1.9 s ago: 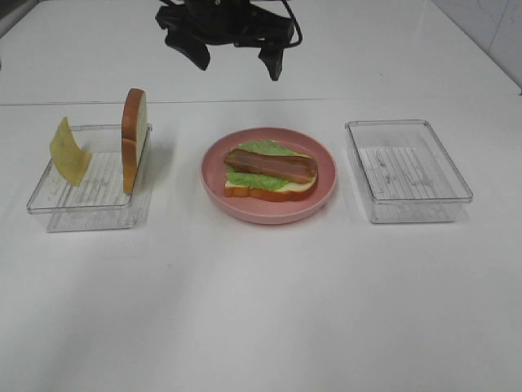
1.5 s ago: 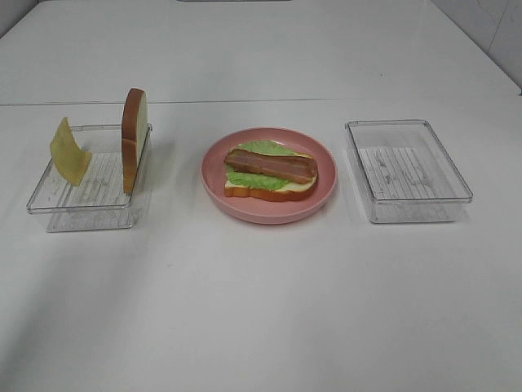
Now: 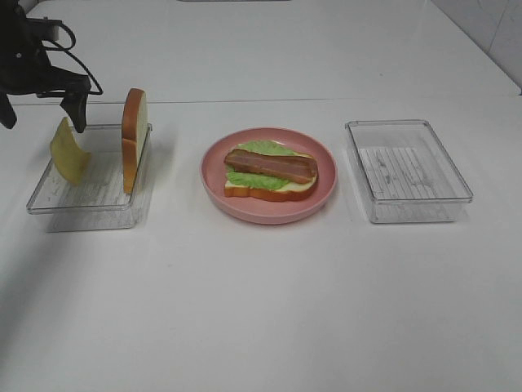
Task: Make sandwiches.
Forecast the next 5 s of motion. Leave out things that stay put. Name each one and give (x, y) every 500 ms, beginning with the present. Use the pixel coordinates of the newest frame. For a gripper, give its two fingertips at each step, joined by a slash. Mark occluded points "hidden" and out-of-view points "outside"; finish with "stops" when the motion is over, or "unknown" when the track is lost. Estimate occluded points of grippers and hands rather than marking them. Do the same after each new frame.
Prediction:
yellow cheese slice: (69, 153) (68, 152) (66, 151) (65, 151) (65, 151) (61, 137) (48, 87) (69, 35) (184, 9) (285, 105) (303, 143)
black robot gripper: (9, 128)/(80, 132) (20, 132)/(70, 135) (32, 136)/(60, 138) (38, 138)/(54, 140) (45, 137)/(54, 140) (44, 122)/(51, 125) (30, 70)/(37, 72) (33, 19)/(40, 21) outside (273, 92)/(280, 91) (293, 131)/(299, 131)

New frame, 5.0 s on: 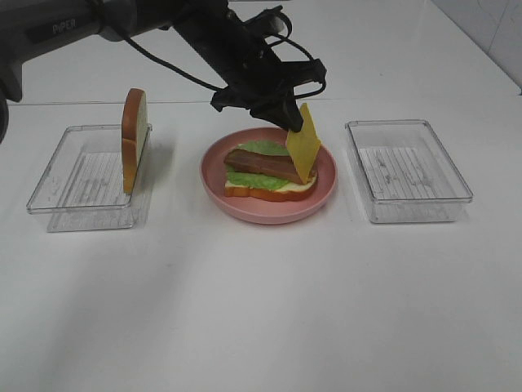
yellow cheese slice: (303, 143) (283, 152) (272, 160) stops
white bread slice: (135, 140) (135, 140) (135, 140) (135, 140) (135, 140) (135, 140) (131, 141) (127, 141) (122, 121) (139, 62) (257, 71)
black robot gripper: (293, 131)/(299, 131) (267, 140)/(272, 140) (229, 122)/(278, 125) (190, 41)/(263, 48) (103, 58)/(182, 66) (76, 98)/(153, 104) (98, 122)/(142, 126) (114, 133)/(132, 136) (107, 112)/(126, 116) (117, 48)/(139, 53) (228, 69)/(249, 62)

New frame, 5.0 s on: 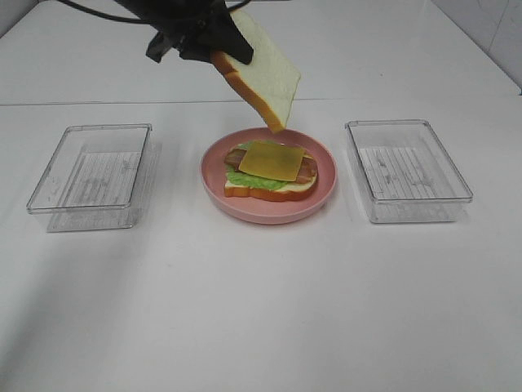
white bread slice: (257, 71) (274, 104) (290, 136) (286, 141) (275, 154) stops
black robot gripper: (228, 69)/(249, 62) (248, 101)/(268, 95) (268, 134)/(286, 127) (264, 141)/(284, 133) (220, 134)/(277, 120) (139, 56)/(203, 64) (0, 71)/(54, 73) (0, 117)/(14, 118) outside outside outside

